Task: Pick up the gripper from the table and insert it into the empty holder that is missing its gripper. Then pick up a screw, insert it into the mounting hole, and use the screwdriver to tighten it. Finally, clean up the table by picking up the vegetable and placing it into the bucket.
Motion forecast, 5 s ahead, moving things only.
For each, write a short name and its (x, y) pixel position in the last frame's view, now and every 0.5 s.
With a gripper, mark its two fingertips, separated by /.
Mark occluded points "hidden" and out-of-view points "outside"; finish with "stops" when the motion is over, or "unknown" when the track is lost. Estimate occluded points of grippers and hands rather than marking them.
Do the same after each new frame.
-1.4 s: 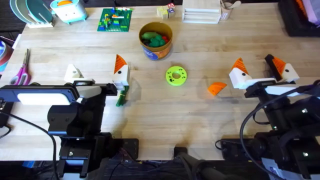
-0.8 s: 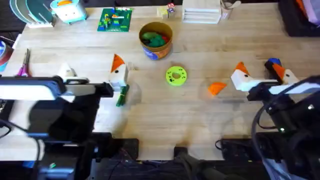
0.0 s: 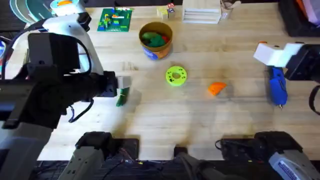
left gripper: (73, 73)/(122, 75) (87, 51)/(137, 58) (101, 30)/(153, 40) (115, 26)/(166, 41) (128, 47)/(172, 69) (132, 61)/(174, 85) (135, 66)/(174, 91) (138, 68)/(177, 94) stops
right gripper: (261, 42)/(290, 43) (261, 42)/(290, 43) (261, 42)/(290, 43) (261, 42)/(290, 43) (261, 42)/(290, 43) (261, 42)/(290, 43) (261, 42)/(290, 43) (261, 42)/(290, 43) (261, 42)/(290, 43) (250, 54)/(279, 50) (223, 88)/(250, 73)

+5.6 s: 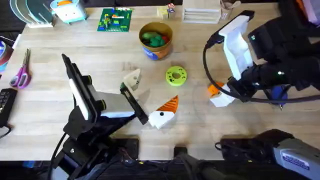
orange gripper fingertip piece: (217, 89) (216, 89) (206, 83) (179, 67) (161, 75) (154, 80) (148, 77) (143, 77) (141, 79) (139, 79) (137, 78)
left gripper: (139, 69)/(178, 96) (139, 69)/(178, 96) (139, 69)/(178, 96) (139, 69)/(178, 96) (140, 69)/(178, 96) (140, 69)/(178, 96) (138, 69)/(177, 94) (137, 68)/(176, 92) (138, 69)/(176, 93) (137, 69)/(175, 91) (134, 68)/(174, 89)
right gripper: (211, 95)/(233, 80) (214, 91)/(225, 83) (205, 83)/(211, 81) (181, 66)/(182, 71) (163, 72)/(166, 77) (158, 76)/(161, 82) (152, 74)/(154, 79) (146, 75)/(148, 80) (143, 76)/(146, 81) (141, 74)/(144, 78) (138, 72)/(141, 77)

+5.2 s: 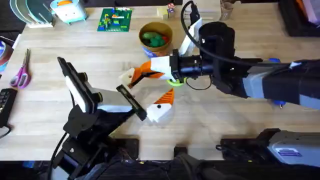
orange gripper fingertip piece: (135, 78) (135, 78) (137, 78) (139, 78) (142, 78) (145, 80) (147, 80) (147, 80) (147, 81) (146, 80) (143, 78)
left gripper: (134, 68)/(173, 87) (134, 68)/(173, 87) (135, 68)/(174, 89) (136, 69)/(175, 91) (138, 69)/(176, 93) (141, 70)/(179, 97) (143, 71)/(180, 99) (143, 71)/(180, 99) (143, 71)/(180, 99) (142, 71)/(179, 98) (139, 69)/(177, 95)
right gripper: (137, 72)/(139, 76) (137, 72)/(139, 76) (137, 71)/(141, 76) (139, 69)/(143, 76) (140, 68)/(145, 76) (142, 66)/(150, 75) (146, 65)/(154, 74) (151, 67)/(157, 75) (151, 73)/(156, 79) (150, 73)/(153, 77) (146, 70)/(149, 74)

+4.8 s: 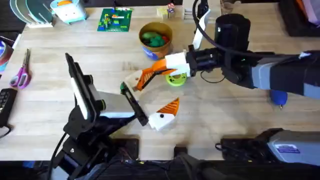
orange gripper fingertip piece: (145, 79) (140, 78) (136, 77) (135, 77) (134, 76) (133, 75) (133, 75) (133, 76) (137, 78) stops
left gripper: (142, 70)/(178, 97) (136, 68)/(175, 91) (132, 67)/(172, 87) (131, 67)/(171, 85) (130, 67)/(170, 84) (129, 67)/(170, 84) (129, 66)/(170, 84) (129, 66)/(170, 84) (134, 68)/(174, 88) (137, 68)/(176, 91) (136, 68)/(175, 91)
right gripper: (149, 71)/(151, 75) (143, 69)/(146, 73) (140, 69)/(143, 73) (138, 69)/(141, 73) (137, 68)/(140, 72) (136, 67)/(139, 72) (135, 67)/(139, 72) (135, 67)/(140, 74) (135, 74)/(140, 79) (135, 77)/(140, 82) (134, 77)/(139, 81)

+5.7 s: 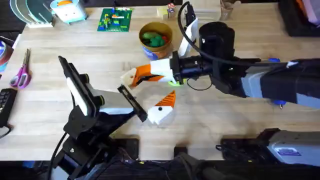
left gripper: (135, 68)/(174, 90) (131, 67)/(171, 85) (130, 66)/(170, 84) (130, 67)/(171, 85) (131, 67)/(171, 85) (132, 68)/(172, 86) (133, 68)/(173, 87) (134, 68)/(174, 88) (136, 69)/(175, 90) (138, 70)/(177, 93) (138, 70)/(177, 93)

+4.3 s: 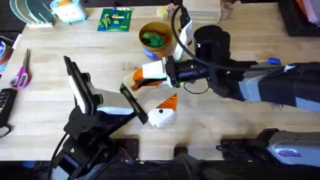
orange gripper fingertip piece: (140, 80) (141, 80) (142, 79) (142, 79) (142, 80) (139, 78) (135, 76) stops
left gripper: (138, 69)/(177, 93) (138, 70)/(177, 93) (138, 70)/(177, 93) (139, 70)/(177, 93) (139, 70)/(178, 93) (136, 69)/(176, 91) (131, 68)/(172, 86) stops
right gripper: (133, 80)/(139, 85) (134, 80)/(140, 85) (141, 71)/(148, 78) (142, 76)/(148, 81) (143, 78)/(148, 82) (139, 76)/(143, 80) (134, 74)/(139, 79) (133, 73)/(139, 78) (133, 72)/(141, 79) stops

